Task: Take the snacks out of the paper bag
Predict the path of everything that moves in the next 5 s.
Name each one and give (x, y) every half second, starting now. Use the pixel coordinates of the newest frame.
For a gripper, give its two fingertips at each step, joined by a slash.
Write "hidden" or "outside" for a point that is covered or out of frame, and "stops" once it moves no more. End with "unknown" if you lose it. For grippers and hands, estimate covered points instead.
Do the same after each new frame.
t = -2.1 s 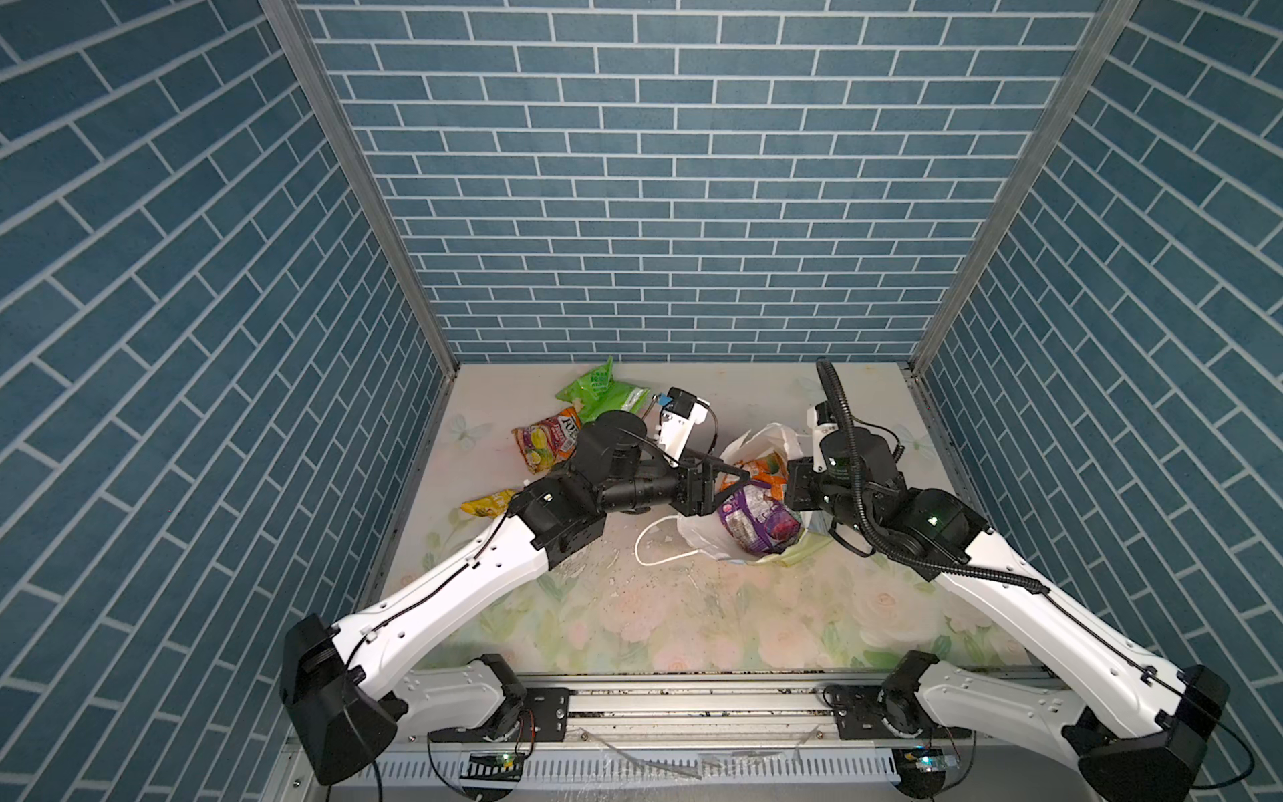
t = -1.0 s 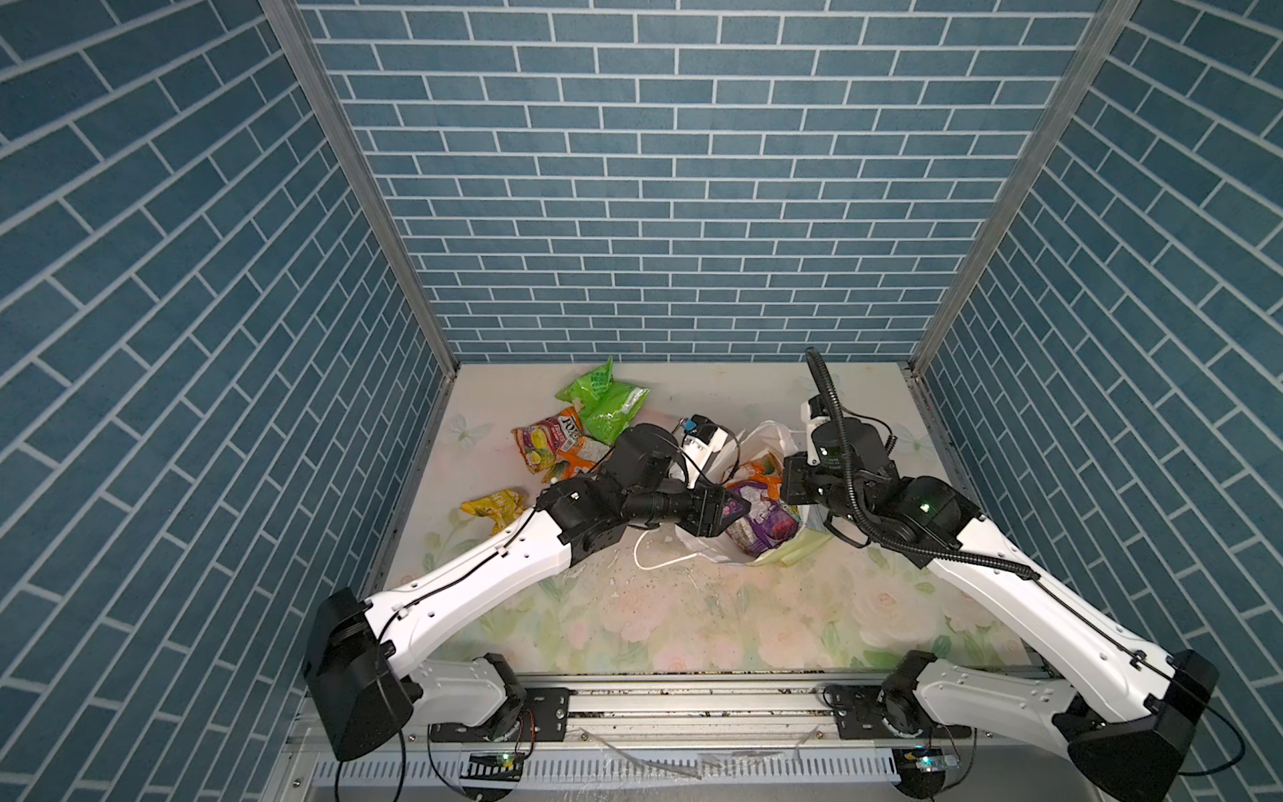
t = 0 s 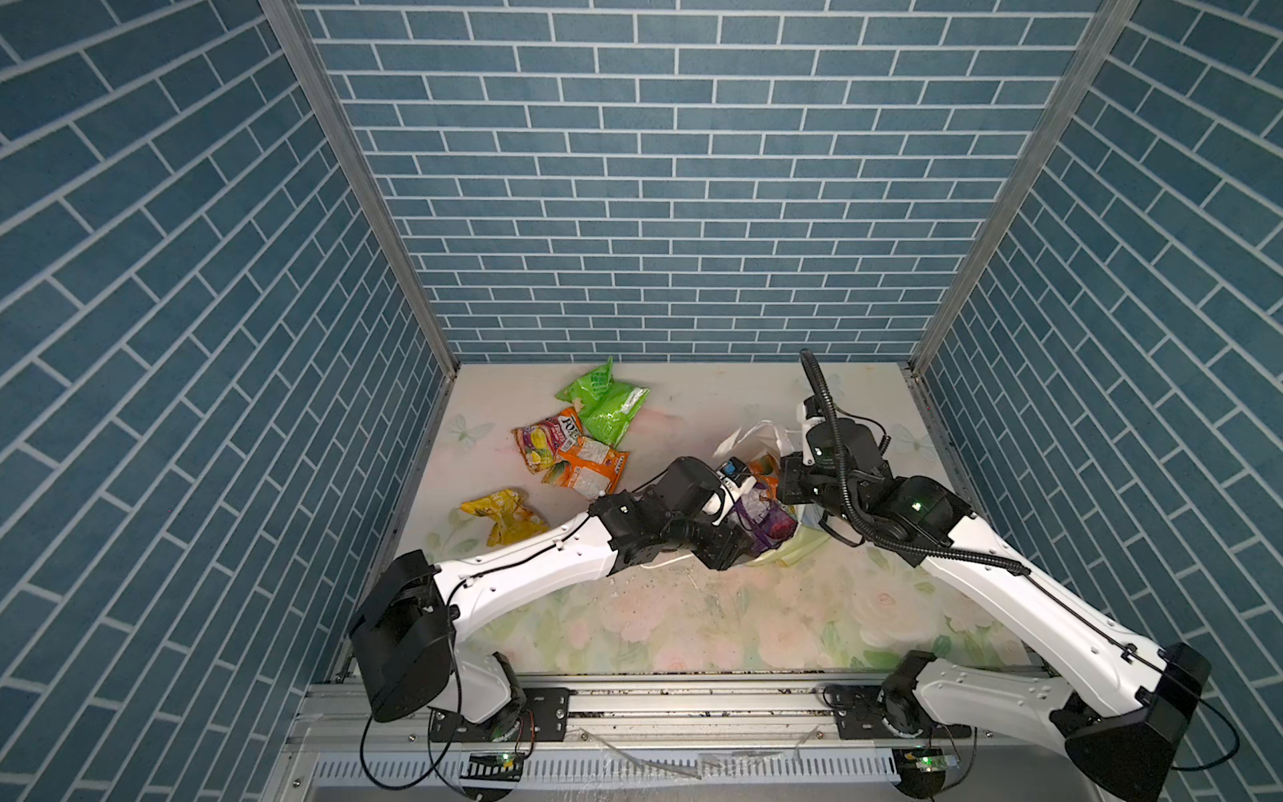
paper bag: (764, 495) (767, 500) (773, 501) (781, 501) (786, 501) (788, 501) (790, 505) stops
orange snack packet: (764, 477) (767, 476) (770, 475) hidden hidden hidden hidden hidden hidden hidden (790, 495)
left gripper: (756, 537)/(744, 551) (773, 539)/(761, 555) (789, 533)/(778, 549) (801, 522)/(792, 538) (808, 517)/(800, 533) (810, 519)/(802, 535) (810, 525)/(800, 541) (816, 517)/(808, 535) (819, 522)/(810, 540) (817, 531)/(806, 547) (803, 521)/(794, 537)
right gripper: (780, 477)/(780, 487) (781, 480)/(781, 490) (785, 484)/(785, 494) (788, 486)/(788, 496) (791, 487)/(791, 497) (792, 489)/(792, 499) (794, 491)/(794, 501) (796, 493)/(796, 503) (799, 497)/(799, 507) stops

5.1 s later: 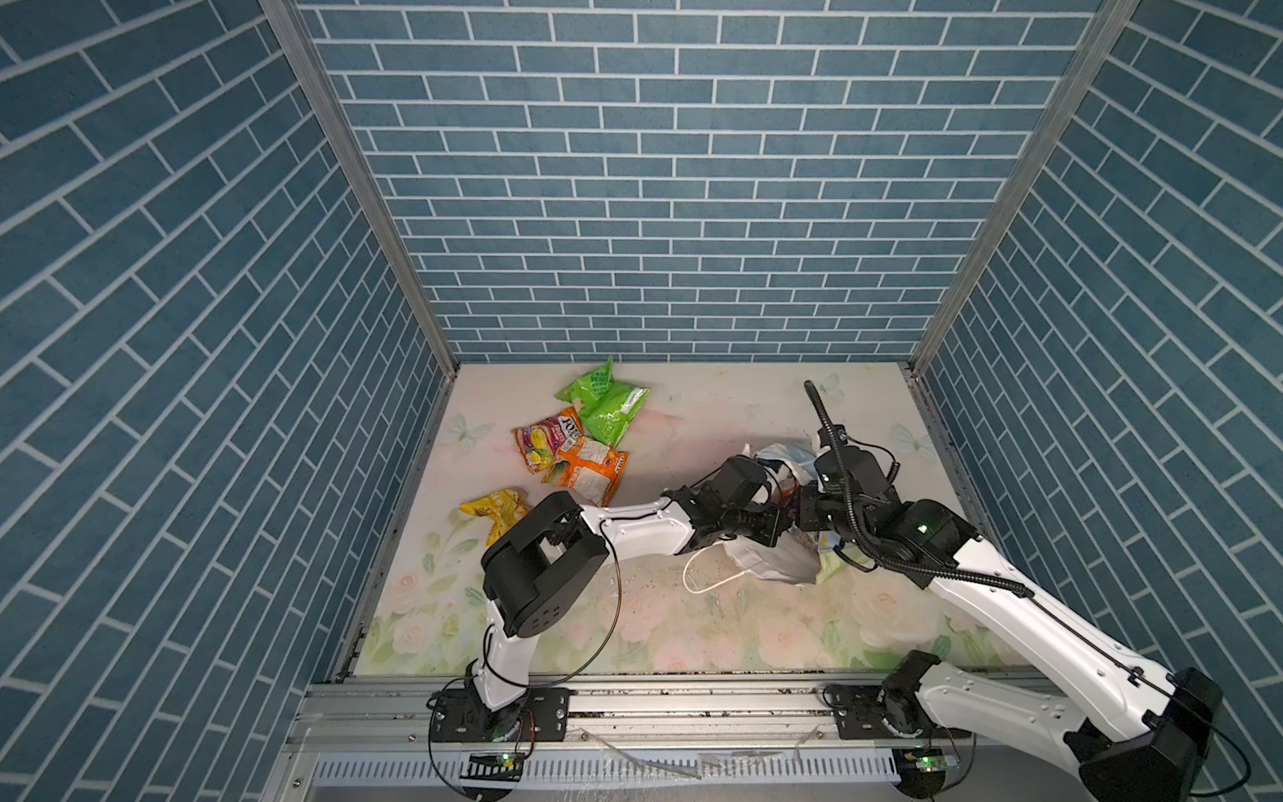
purple snack packet: hidden hidden hidden hidden hidden hidden (796, 519) (794, 508) (792, 495) (788, 481) (785, 468)
orange snack packet: (790, 495) (788, 493) hidden hidden hidden hidden hidden (806, 519) (802, 516) (796, 510) (789, 504)
left gripper: (800, 519)/(792, 535) (806, 518)/(798, 534) (814, 512)/(808, 528) (815, 505)/(811, 523) (818, 504)/(814, 520) (814, 502)/(810, 515) (804, 493)/(800, 503) (795, 480)/(793, 489) (789, 465)/(787, 473) (784, 448)/(782, 456) (779, 431)/(777, 439)

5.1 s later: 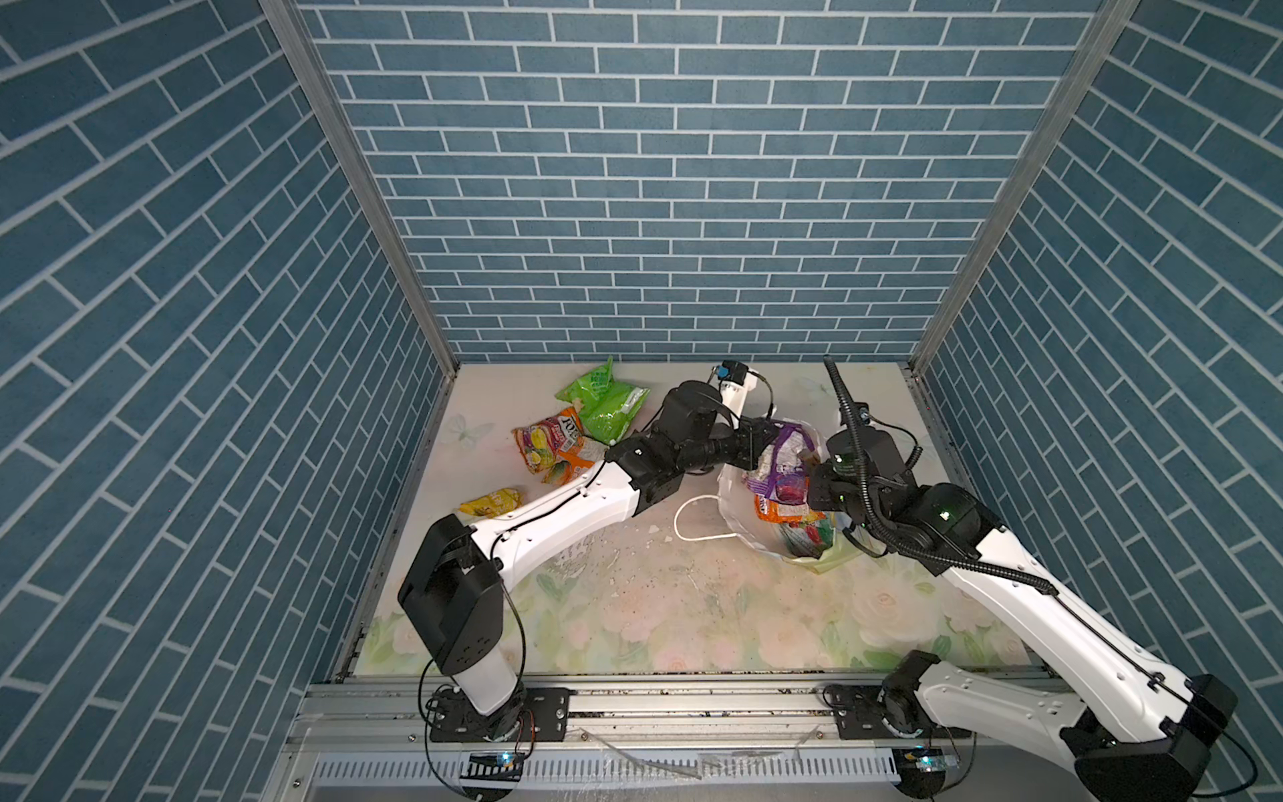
purple snack packet: (784, 465) (766, 451) (768, 529) (764, 529) (762, 527) (762, 530) (761, 526) (760, 514) (764, 507) (765, 497) (764, 484)
left gripper: (778, 427)/(776, 435) (764, 413)/(762, 421) (754, 391)/(750, 401) (718, 459)/(712, 471) (746, 495)/(738, 507) (766, 501)/(755, 515) (781, 511)/(768, 525) (788, 526)/(775, 540) (783, 520)/(772, 535) (774, 507)/(766, 521) (766, 492)/(761, 503)

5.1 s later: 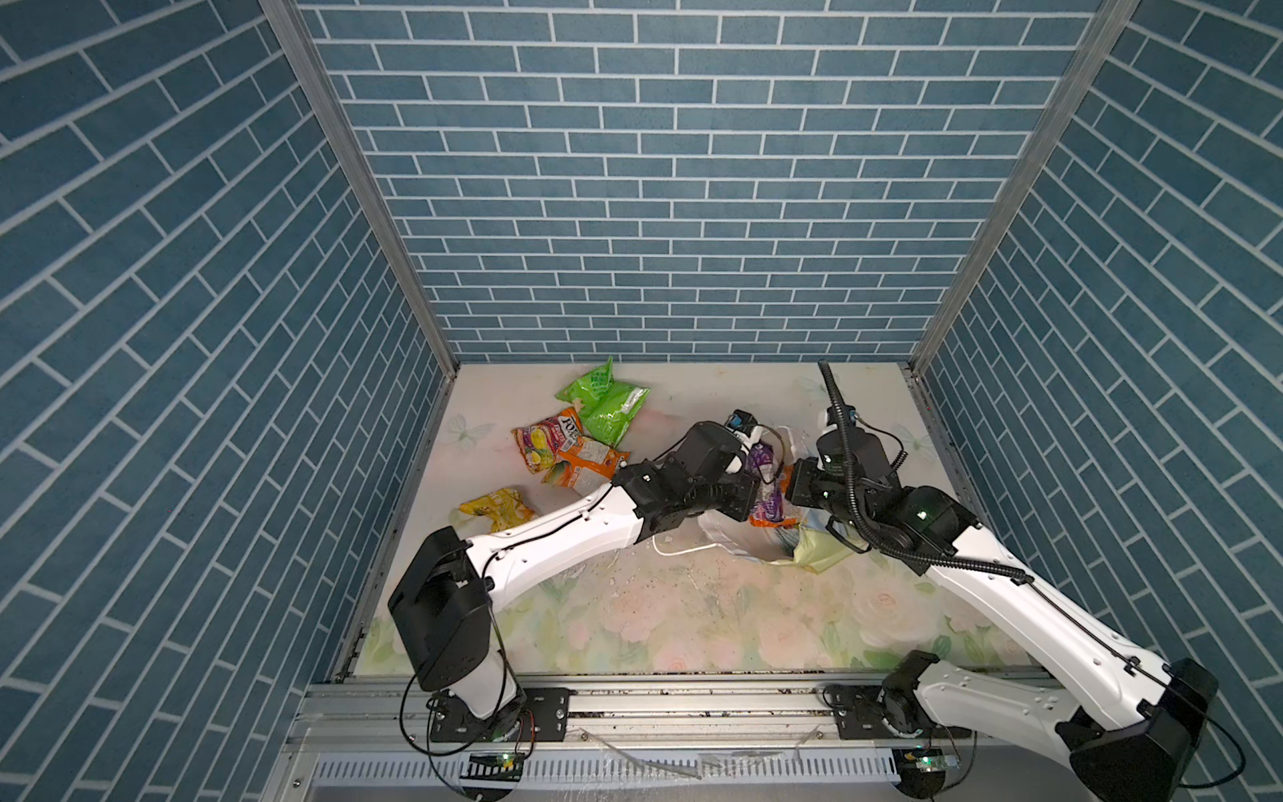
paper bag: (780, 497) (775, 497) (771, 496) (768, 495) (770, 487) (789, 457) (782, 440) (752, 441) (736, 453) (729, 465) (739, 464)
purple snack packet: (764, 481) (714, 480) (664, 480) (627, 483) (635, 487) stops
orange snack packet: (776, 503) (772, 503) (767, 503) (764, 503) (765, 498) (785, 468) hidden hidden hidden hidden hidden
left gripper: (764, 489)/(760, 499) (716, 485)/(711, 495) (668, 481)/(662, 491) (633, 468)/(626, 481) (638, 432)/(634, 455) (636, 423)/(634, 449) (637, 430)/(634, 456) (639, 438)/(635, 464) (640, 446)/(636, 472) (639, 460)/(635, 485) (632, 479)/(628, 504)
right gripper: (792, 481)/(792, 491) (790, 478)/(790, 488) (789, 474)/(789, 484) (787, 470)/(787, 480) (792, 454)/(793, 464) (807, 420)/(811, 428) (786, 419)/(793, 424) (739, 446)/(747, 450) (728, 478)/(736, 483) (725, 507)/(733, 513) (720, 504)/(730, 514)

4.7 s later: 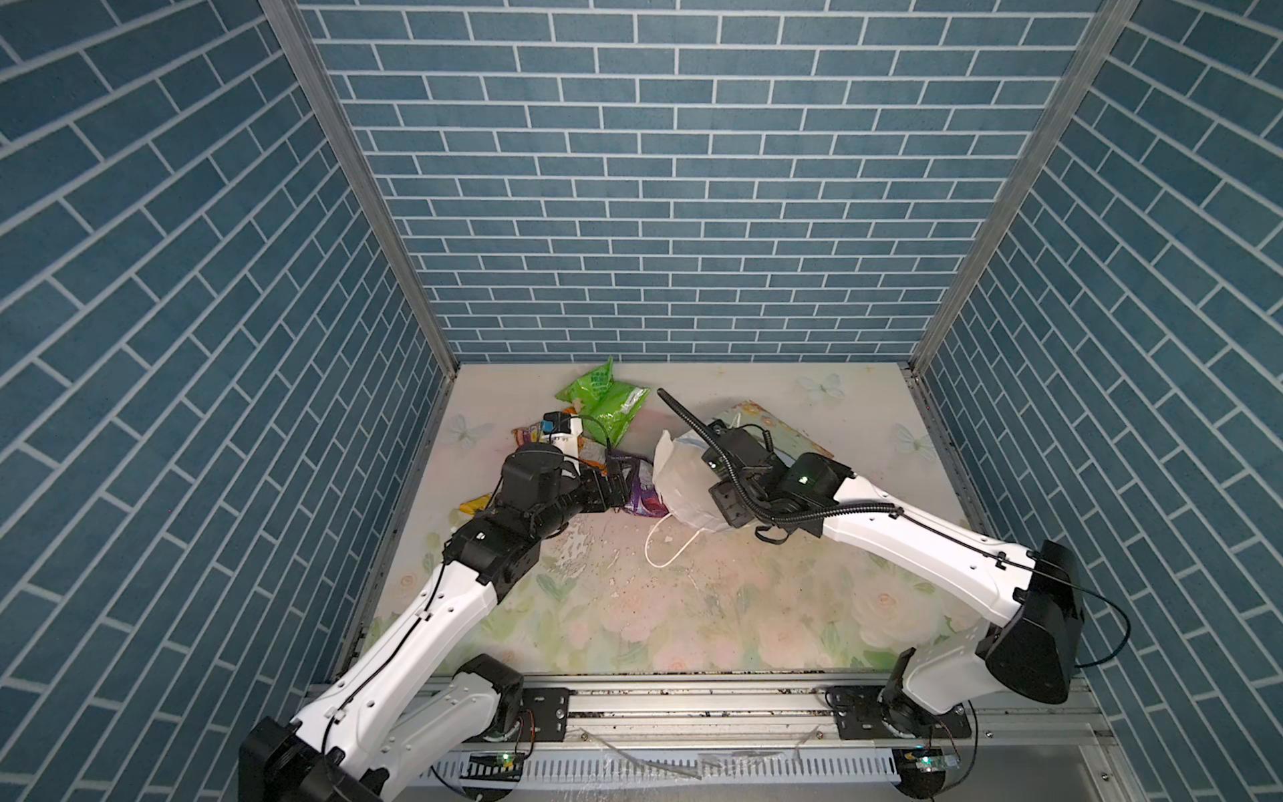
paper bag: (736, 465) (742, 463) (804, 407) (803, 407) (802, 407) (802, 407) (800, 407) (800, 407) (828, 401) (806, 417) (784, 452)
orange snack packet: hidden hidden hidden hidden hidden hidden hidden hidden (832, 389) hidden (764, 459)
left gripper: (634, 473)/(629, 497) (631, 483)/(628, 509) (635, 483)/(629, 509) (640, 480)/(634, 506) (644, 477)/(638, 503) (648, 471)/(641, 499) (652, 469)/(644, 497) (654, 467)/(645, 497) (655, 467)/(648, 497) (655, 469)/(648, 499) (706, 499)/(691, 533)
right gripper: (724, 509)/(732, 515) (718, 501)/(730, 513) (742, 475)/(758, 493) (800, 411)/(808, 429) (836, 353)/(840, 371) (826, 347)/(832, 365) (818, 365)/(828, 377) (812, 369)/(820, 377) (822, 359)/(830, 363) (744, 447)/(752, 453) (759, 484)/(765, 492)

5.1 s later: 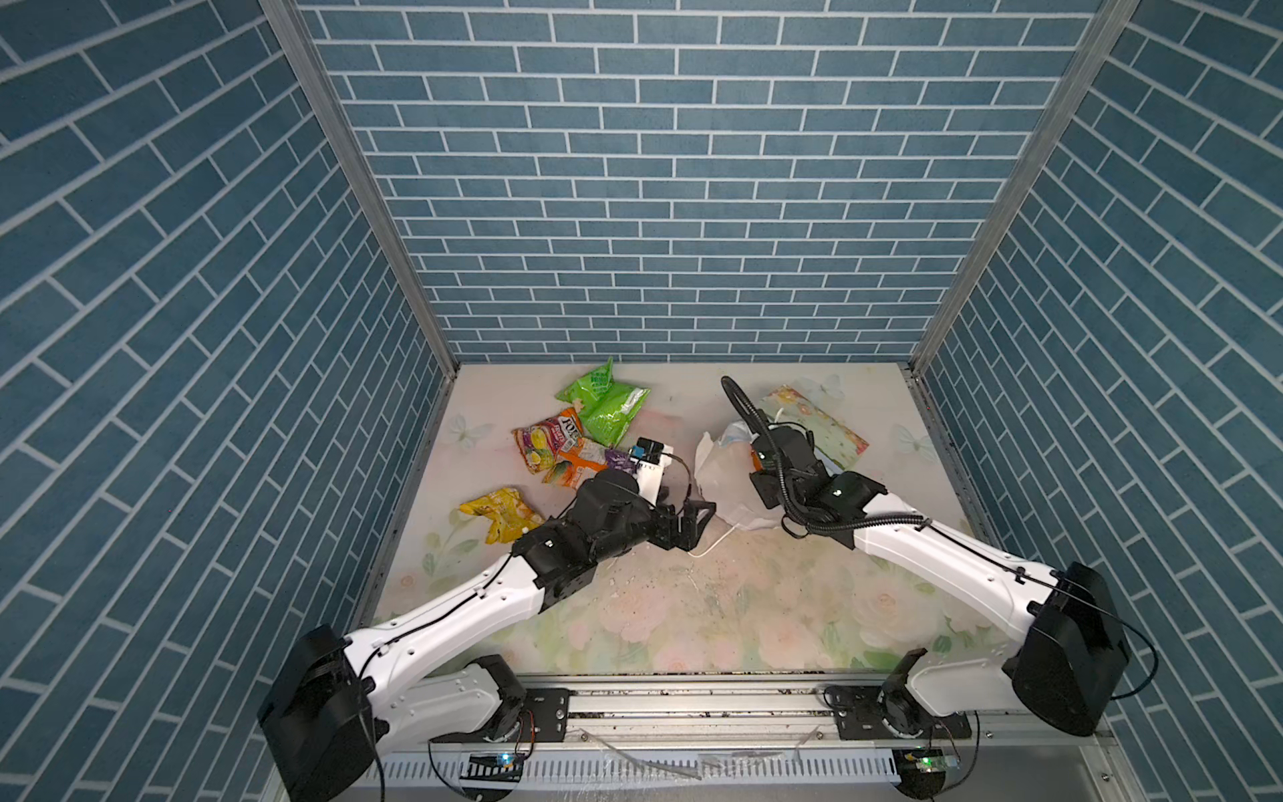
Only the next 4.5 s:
paper bag: (780, 459) (779, 475) (777, 488) (776, 494) (774, 495) (773, 494) stops
left gripper: (716, 505)/(700, 539) (752, 513)/(733, 549) (779, 517)/(760, 554) (793, 516)/(777, 550) (797, 506)/(788, 538) (797, 498)/(791, 531) (799, 492)/(795, 523) (795, 490)/(792, 517) (785, 490)/(782, 511) (774, 491)/(772, 505)

